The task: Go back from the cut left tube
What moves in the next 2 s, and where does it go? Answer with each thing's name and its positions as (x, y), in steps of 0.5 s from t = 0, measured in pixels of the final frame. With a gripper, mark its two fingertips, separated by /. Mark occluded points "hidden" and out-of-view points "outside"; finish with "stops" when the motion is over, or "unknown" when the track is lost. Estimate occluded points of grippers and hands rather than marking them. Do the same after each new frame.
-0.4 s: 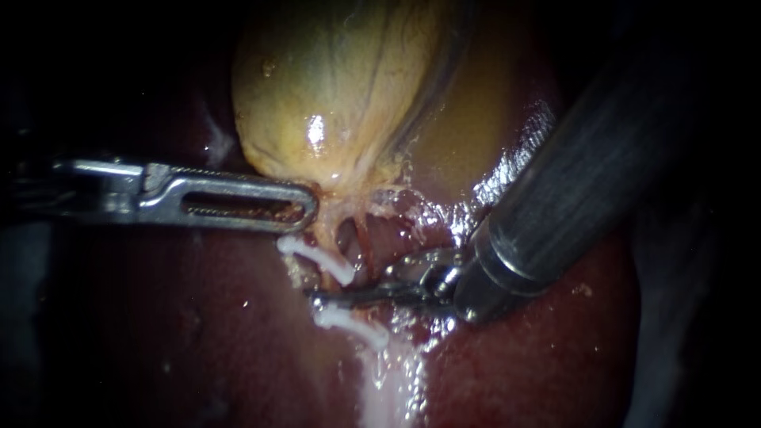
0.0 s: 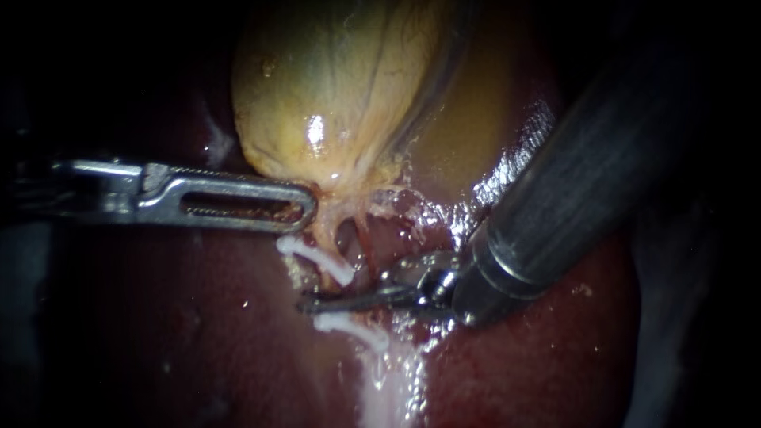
left gripper: (314, 203)/(315, 214) (312, 201)/(313, 212) (309, 199)/(310, 209) (317, 206)/(318, 216) (331, 218)/(331, 228)
right gripper: (301, 300)/(298, 308) (309, 333)/(307, 340) (392, 276)/(399, 321) (451, 231)/(463, 299) (464, 213)/(476, 282)

